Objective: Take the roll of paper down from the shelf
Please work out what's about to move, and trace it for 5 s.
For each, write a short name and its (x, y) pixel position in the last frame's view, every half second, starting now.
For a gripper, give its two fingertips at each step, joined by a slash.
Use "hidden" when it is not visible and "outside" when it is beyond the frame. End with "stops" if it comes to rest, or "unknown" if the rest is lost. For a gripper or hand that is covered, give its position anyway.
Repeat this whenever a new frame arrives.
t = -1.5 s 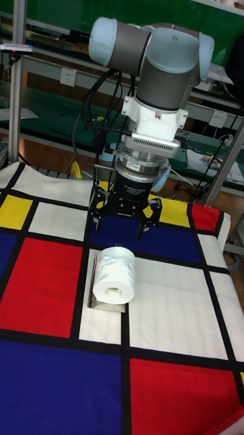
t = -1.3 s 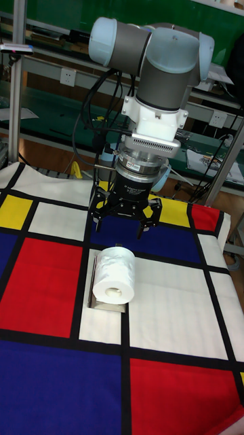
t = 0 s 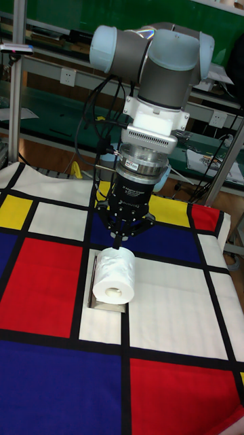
black two-finger gripper: (114, 248)/(117, 249) (114, 246)/(118, 247) (115, 244)/(118, 245) (115, 243)/(119, 244) (114, 242)/(117, 243) (113, 241)/(116, 242) (115, 239)/(119, 240) (116, 237)/(119, 238) (116, 235)/(119, 236) (117, 237)/(120, 237) (118, 239)/(121, 239)

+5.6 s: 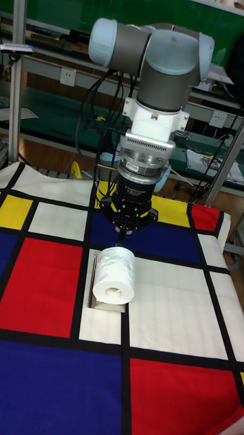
black two-finger gripper: (119, 241)/(122, 242) (111, 238)/(135, 243) (107, 236)/(143, 243) (109, 235)/(146, 241) (112, 238)/(148, 244) (114, 241)/(151, 246) (117, 244)/(153, 249) (115, 243)/(149, 247) (113, 244)/(146, 248) (109, 248)/(144, 252) (105, 252)/(142, 256)

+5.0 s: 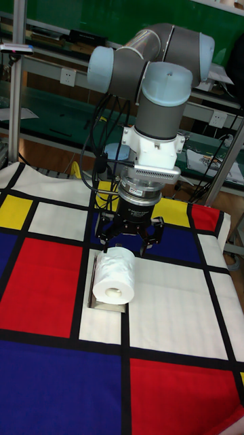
black two-finger gripper: (105, 252)/(142, 256) (105, 254)/(141, 258) (104, 256)/(141, 260) (103, 258)/(139, 262) (100, 259)/(137, 263) (98, 260)/(134, 264) (98, 260)/(134, 264) (98, 261)/(135, 265) (98, 261)/(136, 266) (98, 260)/(135, 266) (99, 263)/(136, 269)

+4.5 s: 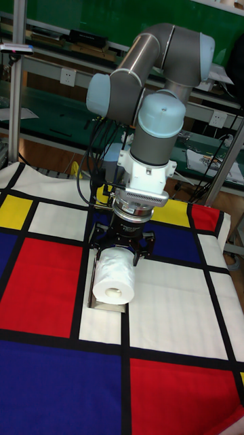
white toilet paper roll: (114, 275) (114, 275) (114, 275) (114, 275) (114, 275) (115, 276) (115, 276) (116, 280) (117, 285) (118, 289) (117, 293)
black two-finger gripper: (98, 260)/(135, 266) (99, 263)/(136, 269) (100, 266)/(136, 272) (100, 267)/(136, 273) (98, 268)/(133, 273) (101, 269)/(132, 273) (105, 270)/(129, 274) (107, 274)/(130, 277) (108, 278)/(131, 281) (108, 283)/(132, 285) (107, 287)/(132, 289)

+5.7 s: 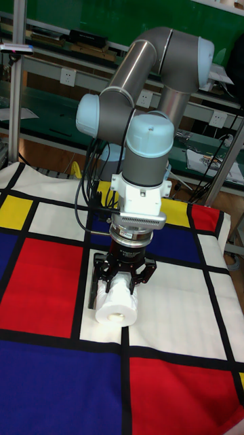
white toilet paper roll: (117, 299) (116, 301) (115, 302) (113, 304) (114, 305) (114, 309) (113, 311) (113, 310) stops
black two-finger gripper: (107, 292)/(132, 294) (106, 294)/(131, 296) (105, 295)/(130, 298) (104, 297)/(128, 300) (104, 298)/(129, 301) (104, 301)/(129, 304) (103, 303)/(129, 306) (103, 303)/(128, 306) (103, 302)/(128, 305) stops

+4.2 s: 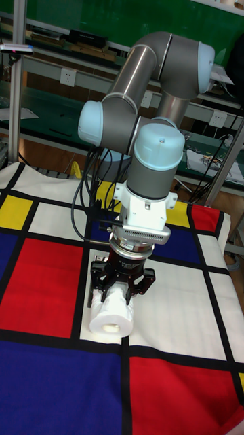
white toilet paper roll: (112, 309) (112, 309) (112, 308) (113, 308) (113, 309) (114, 312) (115, 320) (115, 327) (115, 336) (115, 343) (115, 349)
black two-finger gripper: (103, 302)/(127, 305) (102, 301)/(127, 304) (102, 301)/(128, 304) (102, 301)/(128, 304) (103, 301)/(129, 304) (103, 304)/(130, 307) (104, 311)/(131, 314) (104, 318)/(131, 321) (103, 327)/(131, 329) (103, 334)/(131, 336) (102, 340)/(131, 342)

